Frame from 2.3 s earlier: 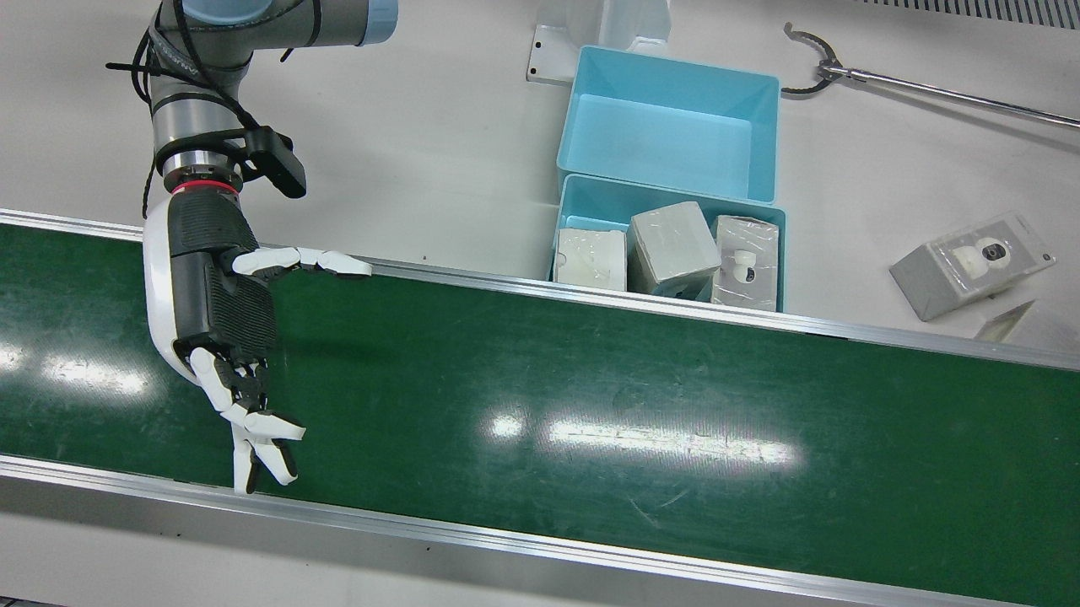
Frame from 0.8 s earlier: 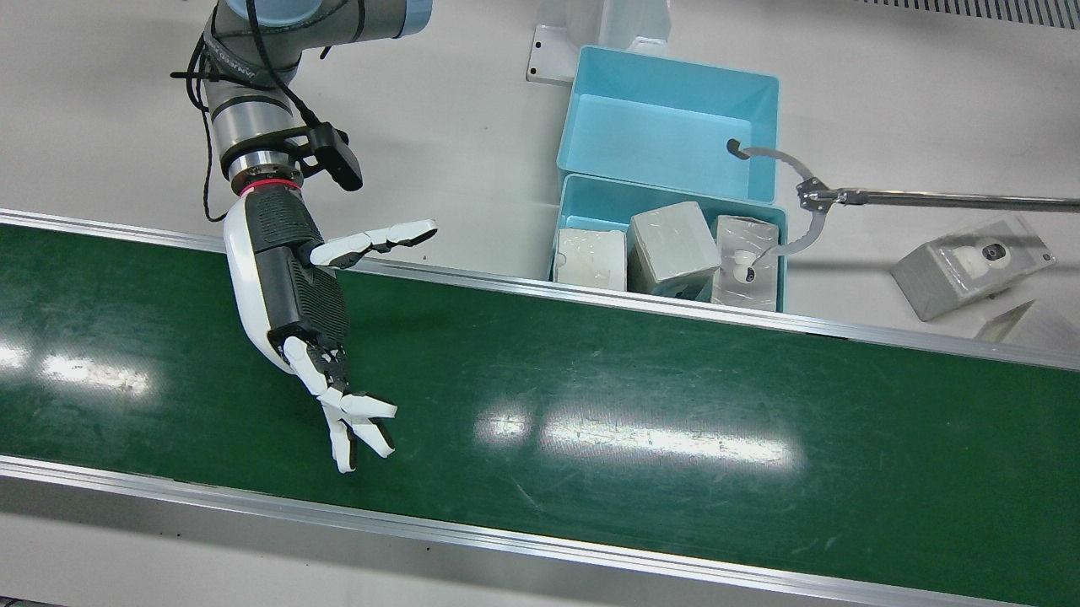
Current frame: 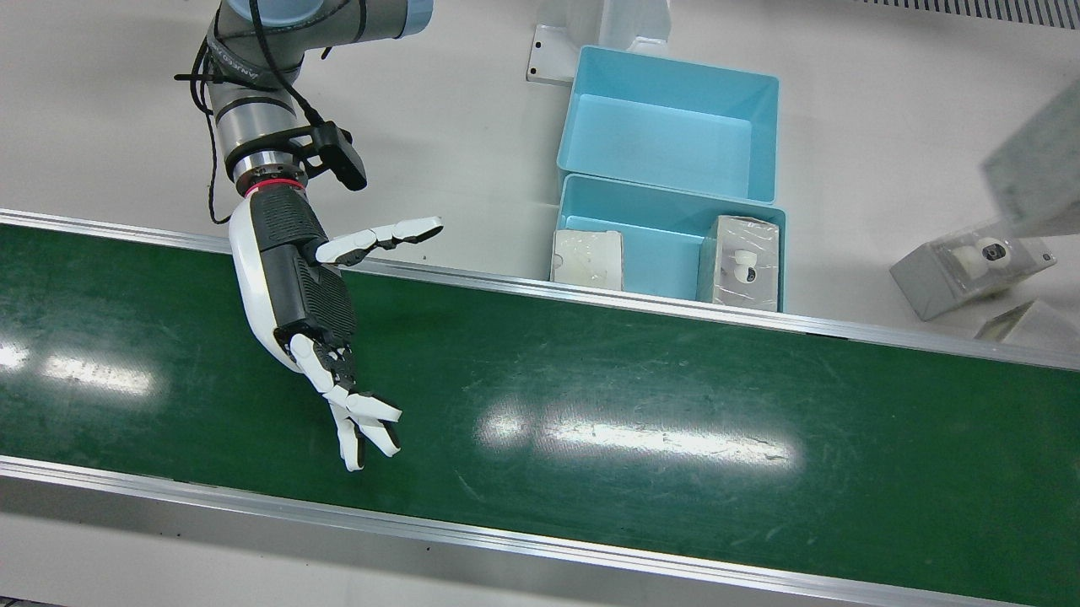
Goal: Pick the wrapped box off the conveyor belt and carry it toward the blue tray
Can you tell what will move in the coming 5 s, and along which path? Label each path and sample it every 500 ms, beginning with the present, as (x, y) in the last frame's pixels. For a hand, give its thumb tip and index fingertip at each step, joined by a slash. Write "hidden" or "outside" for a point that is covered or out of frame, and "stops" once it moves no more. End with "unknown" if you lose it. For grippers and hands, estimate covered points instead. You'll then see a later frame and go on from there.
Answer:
large plastic-wrapped box: hidden hidden hidden hidden hidden (1063, 445) (1044, 435) (1023, 427) (996, 420) (964, 414) (928, 409)
long metal reacher tool: hidden (950, 224) (878, 245) (823, 261) hidden hidden (943, 266) (942, 230) (926, 205) (910, 206) (908, 212)
white and black robot hand: (442, 223)/(400, 416) (441, 224)/(403, 407) (441, 229)/(405, 406) (443, 233)/(407, 407) (444, 233)/(408, 408) (445, 234)/(407, 410) (444, 243)/(402, 411) (450, 247)/(407, 411) stops

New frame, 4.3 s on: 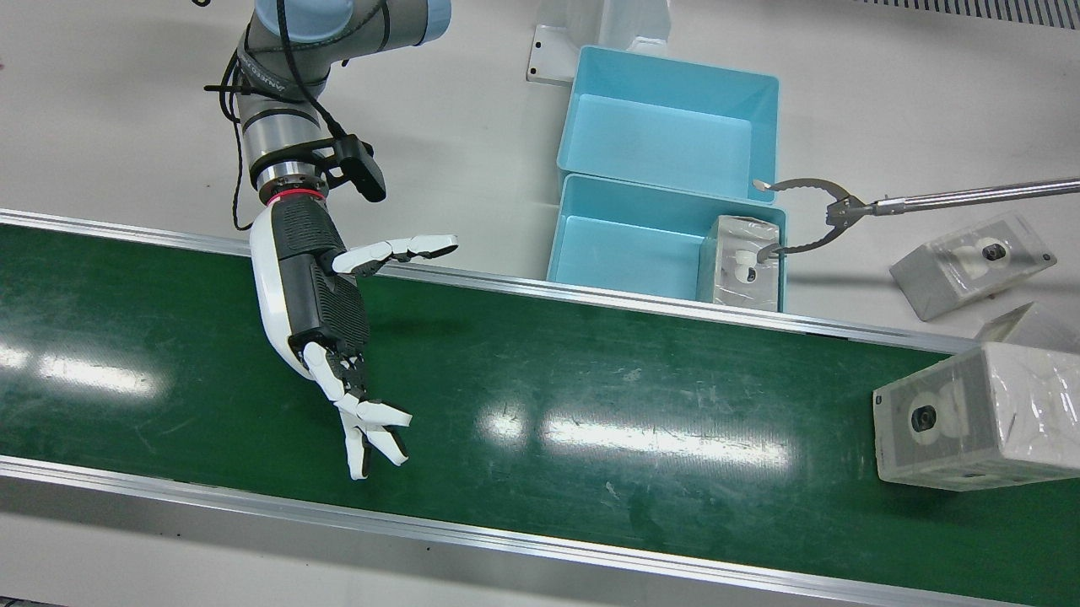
large plastic-wrapped box: (979, 416) (943, 411) (906, 406) (869, 400) (825, 393) (780, 386) (738, 380) (697, 374) (655, 368) (612, 362) (569, 357)
small wrapped box with camera picture: (742, 263) (742, 263) (742, 263) (736, 265) (710, 273) (697, 273) (679, 277) (661, 281) (660, 279) (675, 273) hidden
long metal reacher tool: (911, 204) (909, 210) (906, 216) (901, 222) (885, 217) (877, 162) (866, 207) (855, 251) (854, 271) (861, 260) hidden
white and black robot hand: (457, 241)/(410, 420) (458, 244)/(411, 425) (459, 247)/(411, 429) (462, 249)/(416, 432) (471, 248)/(428, 426) (456, 251)/(410, 430) (446, 252)/(396, 435) (436, 253)/(381, 440) (432, 254)/(374, 443) (440, 256)/(383, 442) (452, 256)/(399, 440)

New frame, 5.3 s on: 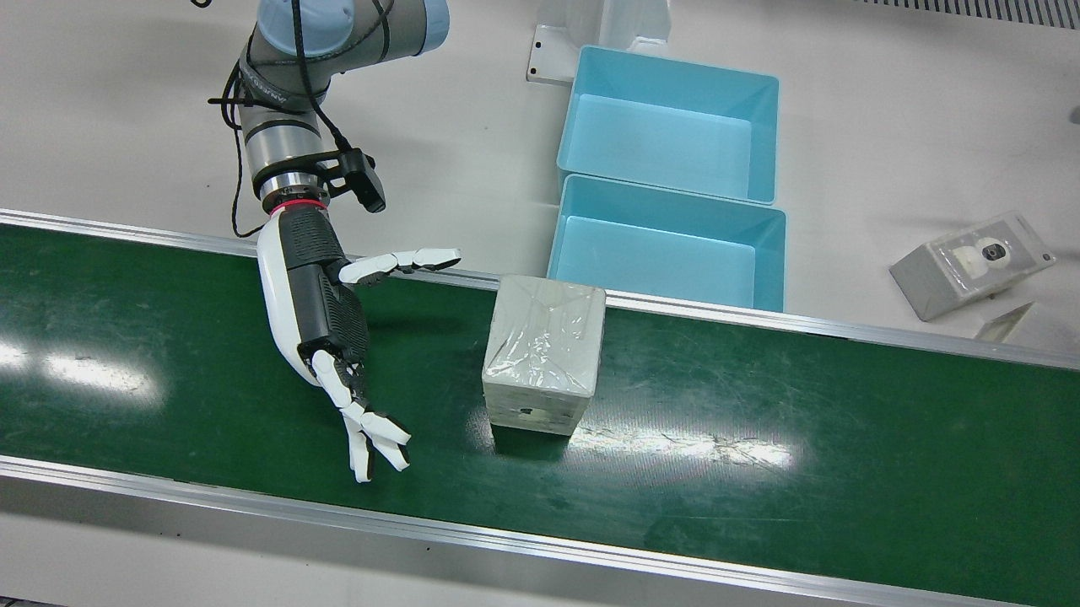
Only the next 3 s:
large plastic-wrapped box: (543, 354) (504, 351) (464, 349) (457, 332) (529, 288) (644, 232) (759, 176)
white and black robot hand: (459, 256)/(408, 438) (463, 264)/(425, 437) (467, 272)/(441, 436) (477, 272)/(464, 409) (527, 247)/(534, 349) (621, 197)/(657, 295) (715, 148)/(781, 241)

